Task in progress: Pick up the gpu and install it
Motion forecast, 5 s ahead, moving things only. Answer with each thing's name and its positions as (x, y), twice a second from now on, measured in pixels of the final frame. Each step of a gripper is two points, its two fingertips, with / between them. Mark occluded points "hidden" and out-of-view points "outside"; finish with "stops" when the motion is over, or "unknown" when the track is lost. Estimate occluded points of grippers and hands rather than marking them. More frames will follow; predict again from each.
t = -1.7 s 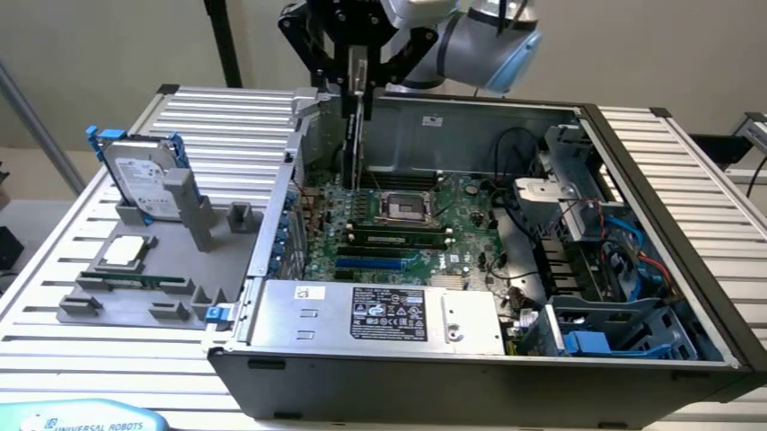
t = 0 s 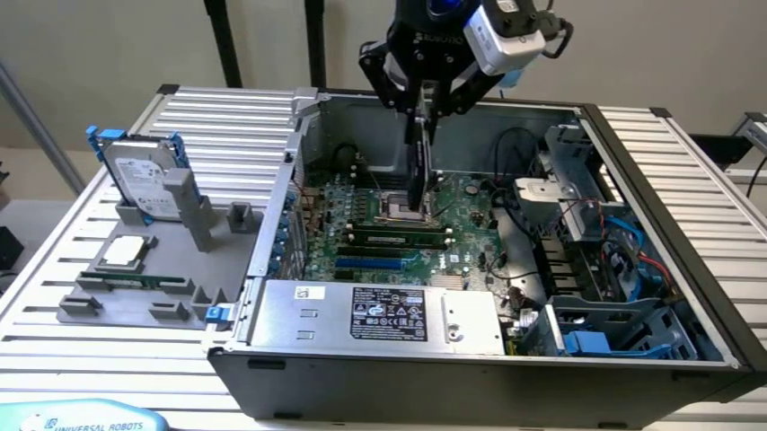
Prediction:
graphics card: (419, 158) (430, 164) (433, 166) stops
gripper: (427, 141)/(411, 140) (439, 148)/(423, 148) (439, 151)/(424, 150) (439, 151)/(424, 150) (439, 151)/(424, 150) (439, 151)/(424, 150) (439, 151)/(423, 151) (438, 152)/(423, 153) (437, 153)/(423, 154) stops

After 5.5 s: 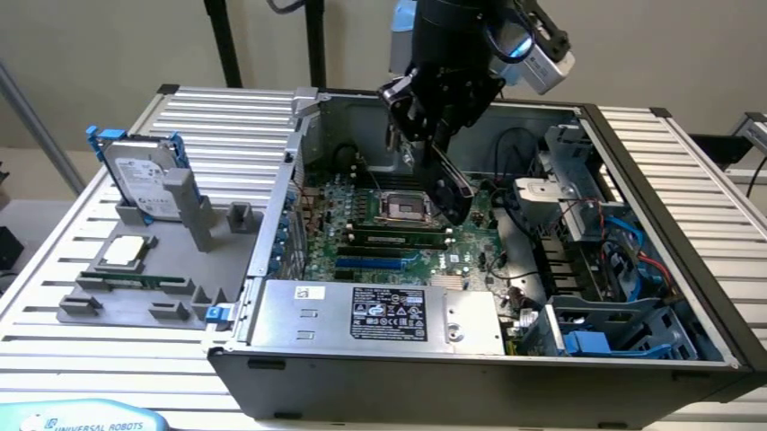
graphics card: (431, 171) (431, 172) (430, 173) (429, 174) (428, 175) (427, 177) (426, 180) (425, 182) (425, 185) stops
gripper: (434, 158)/(421, 162) (433, 160)/(421, 165) (432, 162)/(421, 167) (431, 164)/(421, 170) (429, 166)/(421, 173) (428, 168)/(421, 176) (427, 170)/(421, 178) (427, 172)/(421, 181) (426, 175)/(422, 184) stops

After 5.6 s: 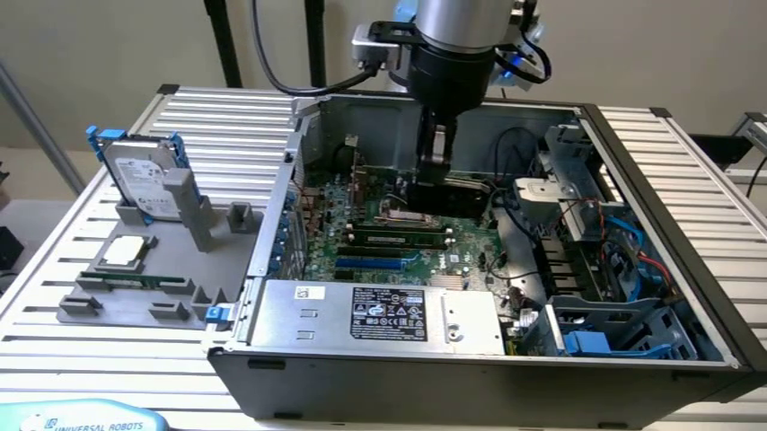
graphics card: (423, 193) (419, 199) (414, 205) (404, 212) (392, 219) (382, 225) (375, 229) stops
gripper: (422, 186)/(422, 196) (420, 193)/(420, 203) (415, 200)/(415, 210) (401, 206)/(400, 216) (389, 213)/(388, 223) (380, 220)/(379, 231) (375, 224)/(374, 234) stops

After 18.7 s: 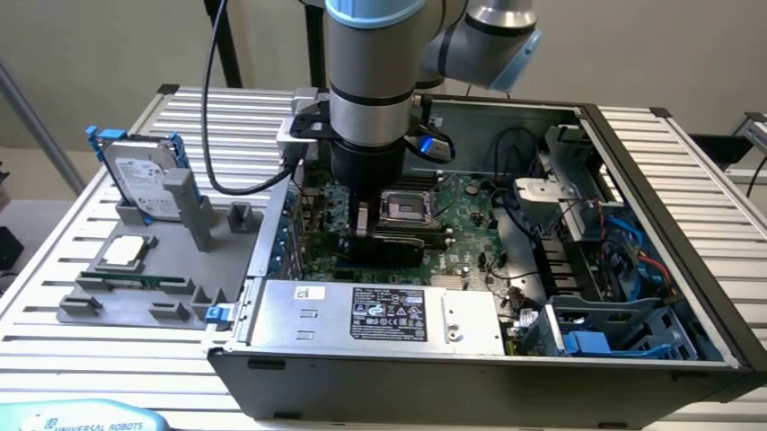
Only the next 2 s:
gripper: (363, 245)/(362, 255) (363, 245)/(362, 255) (363, 242)/(362, 257) (363, 235)/(362, 254) (364, 223)/(362, 242)

